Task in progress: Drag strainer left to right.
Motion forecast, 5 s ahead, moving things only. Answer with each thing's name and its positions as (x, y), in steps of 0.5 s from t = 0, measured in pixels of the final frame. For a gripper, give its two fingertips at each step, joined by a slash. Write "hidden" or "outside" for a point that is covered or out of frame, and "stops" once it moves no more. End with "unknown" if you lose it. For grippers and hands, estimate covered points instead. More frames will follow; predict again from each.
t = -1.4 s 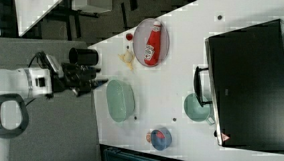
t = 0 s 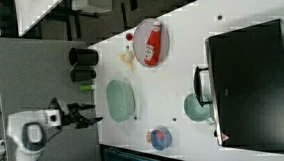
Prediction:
green oval strainer: (120, 101) (120, 101) (121, 101) (122, 101) (123, 101) (127, 100) (133, 98) (141, 97) (149, 96) (157, 96) (165, 95)
robot gripper: (95, 106)/(103, 118) (107, 99)/(112, 113) (115, 96)/(119, 111) (119, 94)/(123, 111) (124, 93)/(127, 110) (130, 90)/(132, 109) (137, 87)/(138, 107) (146, 85)/(147, 105) (155, 84)/(157, 105) (166, 83)/(166, 105) (176, 83)/(176, 106)

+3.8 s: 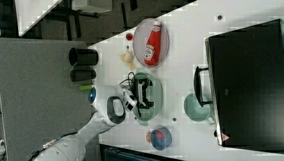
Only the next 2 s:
green oval strainer: (147, 97) (155, 96) (162, 95) (170, 95) (170, 95)
robot gripper: (152, 84)/(154, 105) (162, 83)/(163, 105) (173, 83)/(173, 105) (183, 83)/(182, 106) (182, 80)/(183, 101)

